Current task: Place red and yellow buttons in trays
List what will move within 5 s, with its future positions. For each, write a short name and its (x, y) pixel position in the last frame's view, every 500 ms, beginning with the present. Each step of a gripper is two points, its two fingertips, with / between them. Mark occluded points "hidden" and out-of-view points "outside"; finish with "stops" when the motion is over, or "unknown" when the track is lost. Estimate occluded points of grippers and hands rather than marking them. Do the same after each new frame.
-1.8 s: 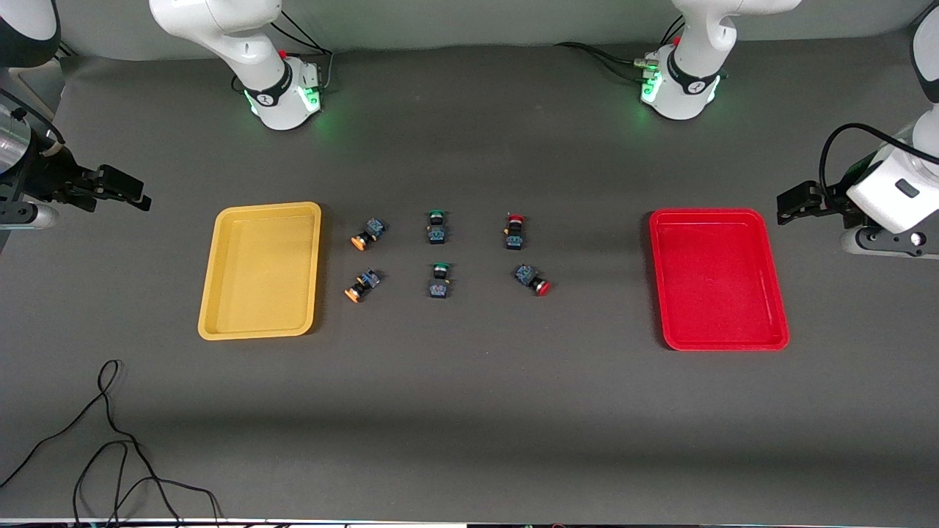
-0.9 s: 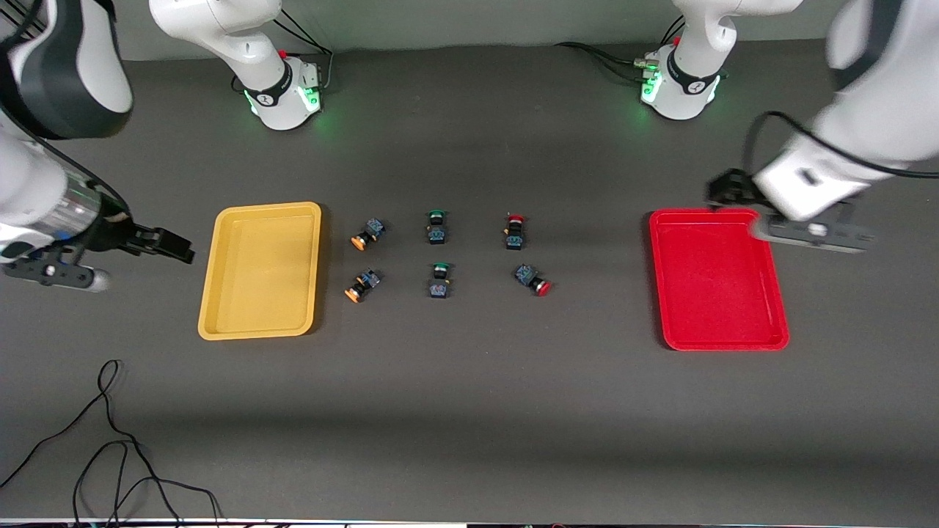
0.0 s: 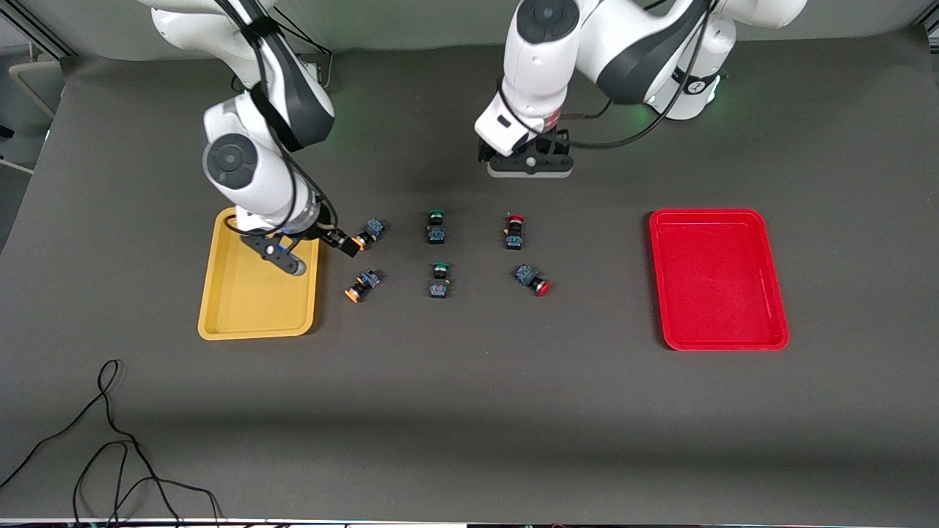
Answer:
yellow push button: (368, 233) (368, 233) (368, 233) (368, 233) (367, 233) (322, 234) (277, 235) (254, 239) (270, 247) stops
red push button: (515, 232) (515, 232) hidden hidden hidden hidden (735, 271) (690, 283) stops
robot's left gripper: (496, 169)/(544, 168) (502, 209)/(542, 208) (499, 230)/(535, 229) (505, 234)/(524, 233) (504, 244)/(520, 241) (592, 250)/(610, 244) (722, 268)/(740, 264) (681, 284)/(696, 282) (683, 283)/(716, 279) (683, 275)/(731, 270) (556, 279)/(597, 265)
robot's right gripper: (319, 229)/(352, 251) (339, 223)/(368, 244) (352, 224)/(379, 245) (355, 225)/(380, 244) (363, 231)/(375, 240) (353, 228)/(364, 238) (272, 231)/(282, 243) (250, 235)/(259, 246) (254, 234)/(269, 250) (245, 239)/(268, 265) (299, 264)/(325, 293)

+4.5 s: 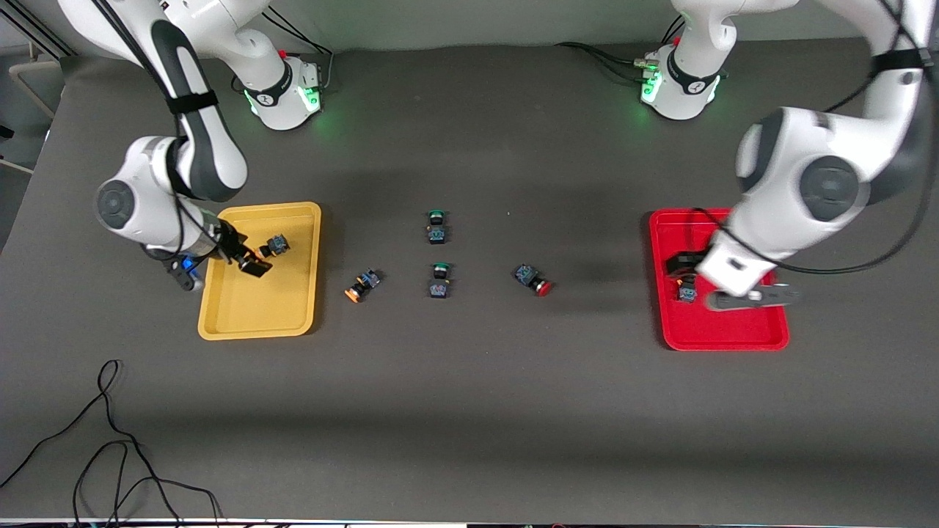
yellow push button: (362, 285) (362, 285) (362, 286) (362, 286) (322, 287) (282, 289) (276, 290) stops
red push button: (533, 279) hidden hidden hidden hidden hidden hidden hidden (744, 285) stops
robot's left gripper: (677, 275)/(724, 270) (551, 279)/(592, 264) (522, 289)/(551, 264) (521, 288)/(540, 270) (524, 296)/(538, 285) (593, 282)/(614, 276) (715, 275)/(736, 274) (745, 281)/(764, 284) (737, 280)/(774, 285) (780, 260)/(830, 266) (802, 231)/(859, 237)
robot's right gripper: (245, 241)/(268, 267) (306, 264)/(332, 293) (348, 273)/(374, 299) (359, 277)/(373, 293) (362, 283)/(370, 292) (286, 280)/(295, 290) (257, 280)/(265, 289) (258, 278)/(276, 296) (228, 282)/(255, 305) (161, 255)/(194, 277) (131, 241)/(169, 258)

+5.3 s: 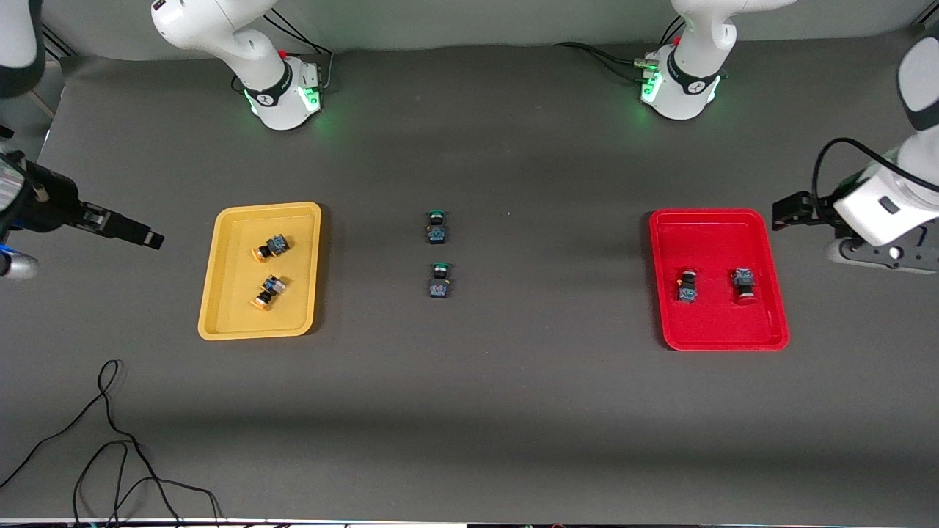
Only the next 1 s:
robot's left gripper: (777, 225)/(835, 232) (784, 207)/(846, 213) (784, 200)/(845, 206)
robot's right gripper: (118, 230)/(160, 243) (109, 205)/(153, 215) (106, 198)/(154, 205)

